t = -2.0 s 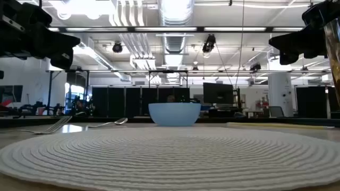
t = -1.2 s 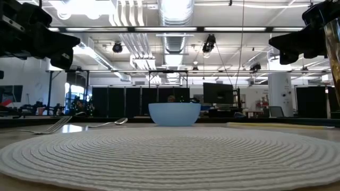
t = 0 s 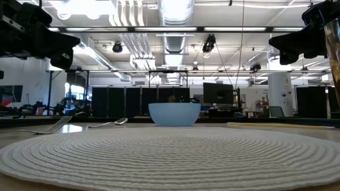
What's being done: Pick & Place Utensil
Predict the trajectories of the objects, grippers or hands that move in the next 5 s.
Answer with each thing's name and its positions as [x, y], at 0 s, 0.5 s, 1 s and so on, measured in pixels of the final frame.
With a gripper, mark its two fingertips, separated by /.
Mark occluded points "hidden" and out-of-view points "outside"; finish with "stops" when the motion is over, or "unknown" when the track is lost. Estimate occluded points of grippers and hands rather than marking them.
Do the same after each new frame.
robot's right gripper: [270, 41]/[269, 42] [270, 41]/[269, 41] [270, 37]/[269, 38] [264, 31]/[263, 32] [262, 18]/[264, 22] [248, 16]/[252, 19] [240, 60]/[245, 62] [248, 94]/[252, 96] [256, 111]/[261, 112] [259, 120]/[264, 120] [260, 121]/[265, 120]

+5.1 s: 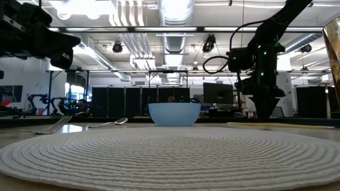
yellow straw: [277, 126] [277, 126] [277, 126] [275, 123] [273, 120] [270, 116] [268, 82] [267, 47] [266, 12] hidden hidden
robot's right gripper: [261, 121]/[265, 121] [268, 128]/[273, 127] [269, 127]/[271, 127] [270, 127]/[271, 127] [271, 127]/[271, 127] [260, 116]/[260, 116] [248, 91]/[248, 91] [246, 46]/[246, 46] [255, 6]/[255, 6] outside outside

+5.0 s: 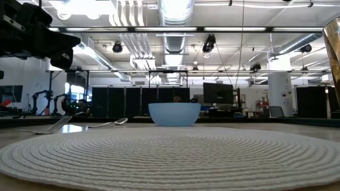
yellow straw: hidden hidden hidden hidden hidden hidden [333, 6] [334, 6] [335, 9] [333, 18] [332, 21]
robot's right gripper: outside outside outside outside [338, 1]/[338, 1] [338, 2]/[338, 2] [338, 4]/[338, 5] outside outside outside outside

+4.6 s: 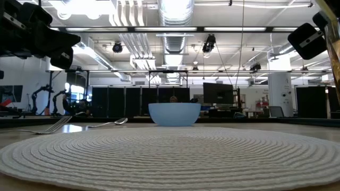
yellow straw: [333, 20] [332, 22] [332, 23] [331, 23] [331, 23] [331, 23] [331, 23] [333, 22] [335, 21] [309, 27] [252, 31]
amber drinking glass: [336, 72] [336, 72] [336, 72] [336, 72] [336, 72] [336, 72] [336, 72] [336, 70] [336, 66] [313, 49] [261, 41]
robot's right gripper: outside outside outside outside [326, 1]/[316, 10] outside/[338, 26] outside outside outside [299, 28]/[299, 28] [256, 30]/[256, 30]

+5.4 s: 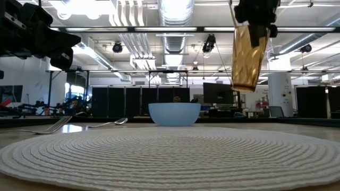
yellow straw: [240, 42] [240, 63] [242, 73] [243, 77] [235, 77] stops
amber drinking glass: [249, 57] [251, 76] [256, 88] [256, 94] [250, 93] stops
robot's left gripper: [78, 37]/[78, 37] [78, 37]/[78, 37] [78, 37]/[78, 37] [79, 37]/[78, 37] [79, 37]/[79, 37] [79, 37]/[79, 37] [79, 37]/[79, 37] [80, 39]/[78, 36] [90, 21]/[90, 13] [109, 35]/[116, 31] [124, 64]/[131, 61]
robot's right gripper: [251, 48]/[251, 48] [247, 68]/[247, 68] [253, 70]/[253, 70] [254, 78]/[254, 78] [247, 78]/[247, 78] [248, 78]/[248, 78] [247, 76]/[248, 77] [248, 47]/[249, 51] [256, 12]/[256, 17] [256, 4]/[255, 7] [252, 10]/[251, 13]

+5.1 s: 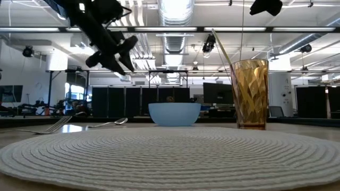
light blue bowl: [174, 114] [174, 114] [174, 114] [174, 114] [174, 114] [172, 114] [165, 82] [156, 43] [160, 37] [168, 53] [174, 87]
robot's left gripper: [126, 69]/[134, 66] [141, 78]/[150, 76] [149, 94]/[157, 93] [149, 106]/[157, 105] [151, 106]/[156, 106] [153, 105]/[153, 105] [152, 86]/[152, 86] [145, 45]/[145, 45] [151, 39]/[151, 39] [163, 64]/[163, 64] [167, 87]/[167, 87]

